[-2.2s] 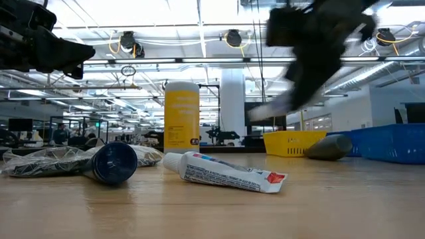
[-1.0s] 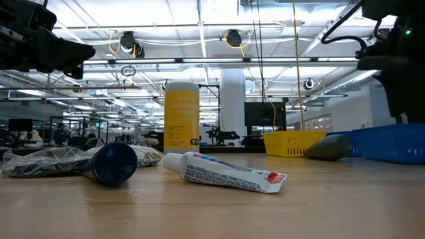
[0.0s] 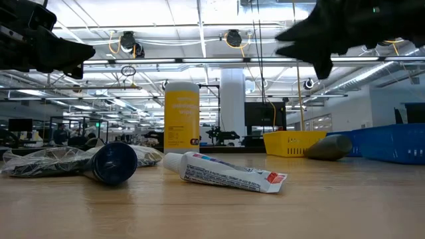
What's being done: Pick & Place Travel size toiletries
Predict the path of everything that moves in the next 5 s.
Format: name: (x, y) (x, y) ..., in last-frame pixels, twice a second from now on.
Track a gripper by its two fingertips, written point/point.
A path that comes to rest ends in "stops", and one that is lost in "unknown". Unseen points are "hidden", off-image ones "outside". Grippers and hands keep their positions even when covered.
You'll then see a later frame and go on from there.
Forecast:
black item in clear wrapper: (125, 157) (125, 157) (125, 157) (124, 157) (123, 156) (165, 144) (227, 137) (233, 149) (240, 160) (239, 161) (242, 158)
robot's right gripper: (272, 37)/(273, 48) (247, 81)/(250, 94) (187, 120)/(195, 121) (158, 150)/(172, 156) (161, 152)/(166, 155) (183, 148)/(183, 148) (253, 101)/(253, 101) (255, 147)/(255, 146) (256, 144)/(251, 151) (226, 138)/(228, 141) (241, 156)/(241, 159)

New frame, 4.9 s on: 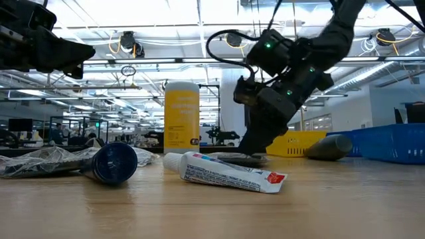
black item in clear wrapper: (238, 160) (257, 149) (299, 136) (341, 123) hidden hidden hidden hidden hidden hidden hidden
robot's right gripper: (240, 156)/(241, 159) (249, 136)/(249, 136) (310, 84)/(310, 84) (334, 105)/(334, 105) (338, 116)/(338, 116) (341, 124)/(334, 121) (321, 101)/(316, 88) (288, 91)/(290, 88) (299, 88)/(301, 106) (316, 131)/(327, 130) (319, 145)/(329, 143)

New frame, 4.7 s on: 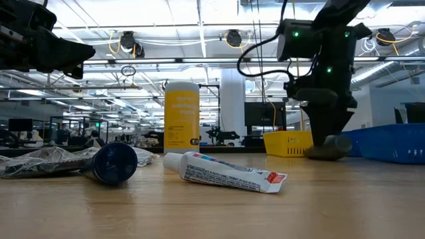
gray tube: (329, 148) (325, 149) (321, 149) (318, 149) (311, 149) (295, 127) (286, 117) (287, 128) hidden hidden hidden
robot's right gripper: (319, 142)/(331, 139) (319, 145)/(328, 144) (312, 143)/(320, 143) (317, 145)/(324, 147) (312, 147)/(316, 147) (274, 116)/(284, 118) (283, 120)/(295, 119) (282, 128)/(295, 129) (267, 112)/(281, 115) (235, 66)/(239, 74) (223, 77)/(208, 101)

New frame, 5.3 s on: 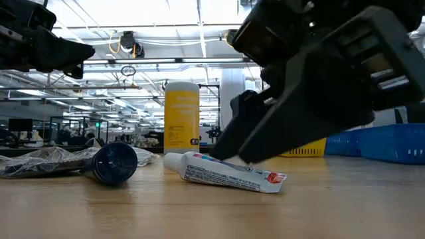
white toothpaste tube: (224, 173) (226, 171) (228, 169) (259, 134) (335, 99) (410, 107) (418, 121) hidden hidden hidden hidden
robot's right gripper: (234, 135)/(210, 145) (223, 154)/(213, 153) (228, 187)/(220, 180) (258, 147)/(256, 146) (333, 86)/(333, 87) (419, 102)/(420, 102) (424, 116)/outside (367, 110)/(375, 110) (351, 133)/(352, 135) (390, 142)/(390, 142) (344, 132)/(344, 132)

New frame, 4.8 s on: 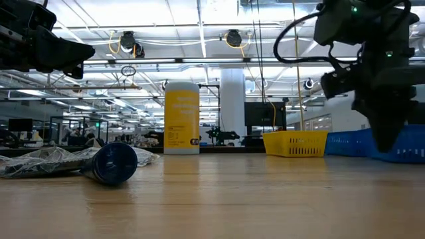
blue plastic basket: (402, 144) (402, 144) (401, 144) (399, 144) (395, 144) stops
robot's right gripper: (385, 143)/(385, 143) (307, 115)/(307, 116) (358, 117)/(367, 116) (366, 126)/(376, 122) (365, 134)/(370, 132) (372, 133)/(374, 132) (360, 132)/(367, 129) (327, 118)/(332, 119) (339, 134)/(339, 134) (341, 130)/(341, 130) (345, 131)/(345, 131)

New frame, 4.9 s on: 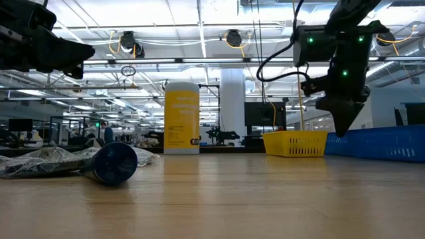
black hairbrush in clear wrapper: (45, 163) (45, 163) (45, 163) (45, 163) (44, 163) (38, 164) (32, 164) stops
dark blue tube: (110, 164) (110, 164) (110, 164) (110, 164) (112, 164) (118, 164) (125, 163) (143, 161) (369, 74) hidden hidden
robot's right gripper: (344, 131)/(344, 131) (330, 125)/(330, 125) (243, 72)/(243, 72) (188, 52)/(185, 64) (129, 97)/(144, 111) (107, 140)/(141, 142) (129, 157)/(158, 155) (157, 160)/(166, 158) (371, 43)/(375, 54) outside outside

